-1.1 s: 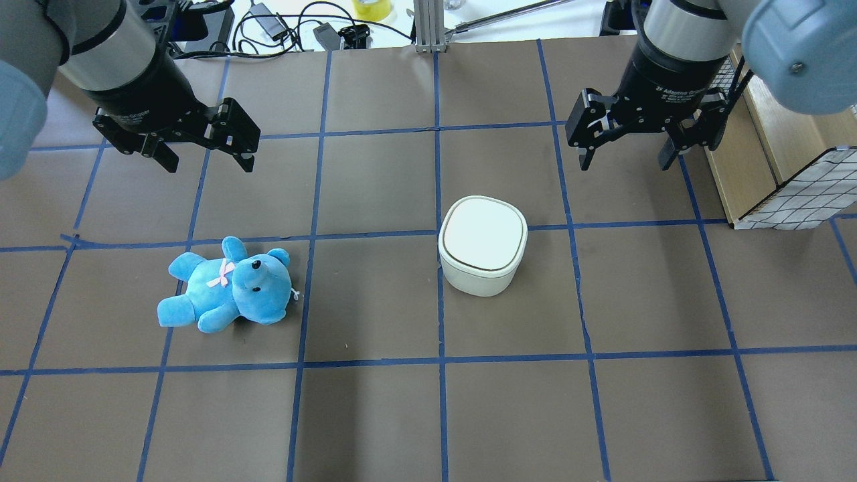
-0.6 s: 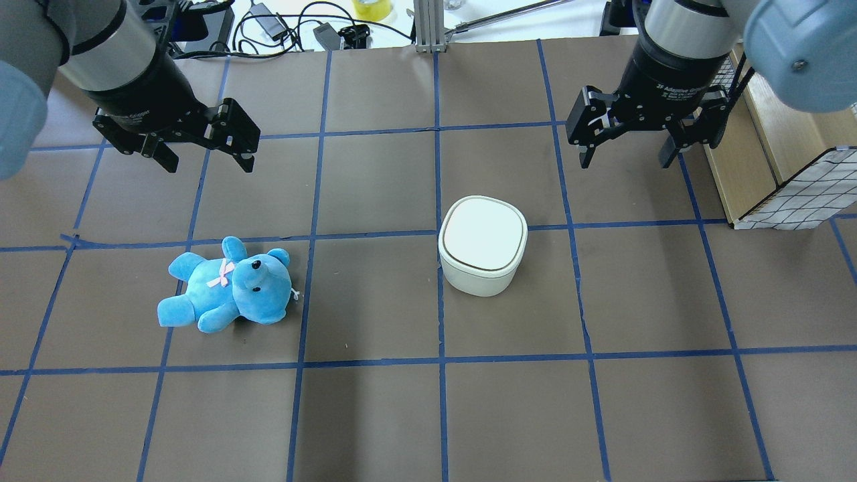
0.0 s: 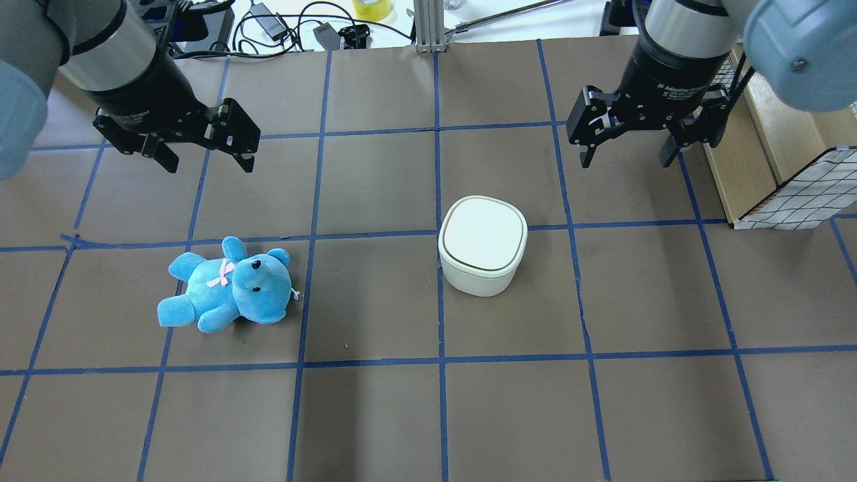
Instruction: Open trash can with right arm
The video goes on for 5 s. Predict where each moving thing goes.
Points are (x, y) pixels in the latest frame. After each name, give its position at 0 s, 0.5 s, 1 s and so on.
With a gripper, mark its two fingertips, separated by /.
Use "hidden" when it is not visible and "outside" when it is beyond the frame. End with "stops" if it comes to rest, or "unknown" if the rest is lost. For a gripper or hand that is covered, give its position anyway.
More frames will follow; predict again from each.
robot's right gripper: (587, 161)/(660, 161) (589, 159)/(663, 159) (584, 156)/(656, 158) (534, 180)/(567, 180) (506, 217)/(506, 217) (505, 233)/(505, 233) (502, 203)/(502, 203) (501, 219)/(502, 219) (503, 237)/(503, 237) (502, 229)/(502, 229) (502, 202)/(507, 202)

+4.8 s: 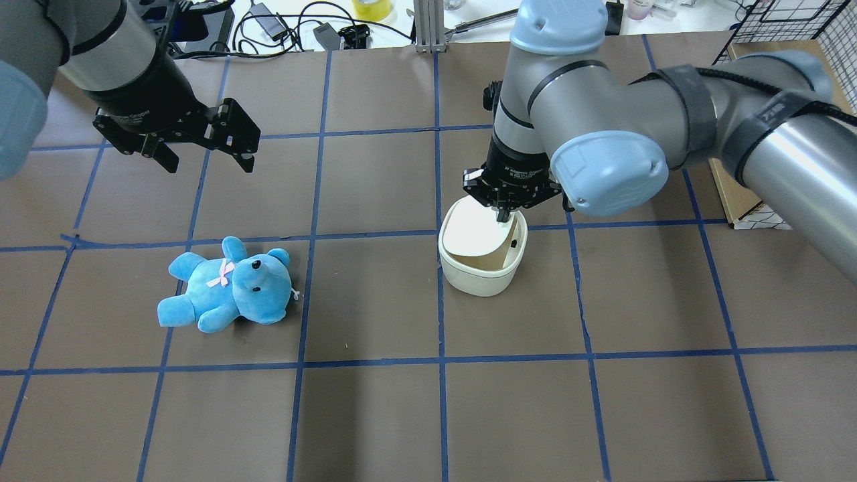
robot's right gripper: (503, 215)/(503, 215) (498, 176)/(529, 177) (537, 140)/(602, 134) (586, 129)/(650, 119) (615, 139)/(684, 130) (622, 150)/(692, 144) (619, 156)/(690, 149) (605, 141)/(679, 135) (579, 129)/(652, 119) (624, 119)/(696, 110) (628, 120)/(702, 114)

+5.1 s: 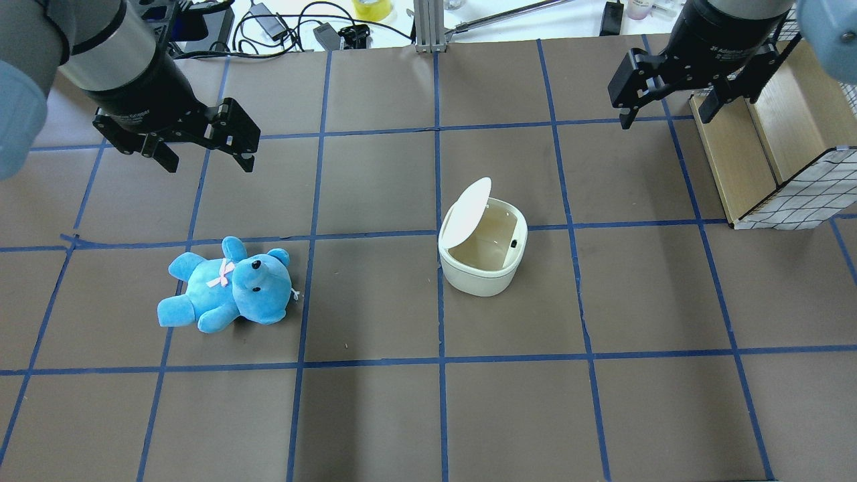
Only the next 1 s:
robot's right gripper: (627, 122)/(701, 117) (613, 120)/(685, 118) (597, 124)/(669, 121)

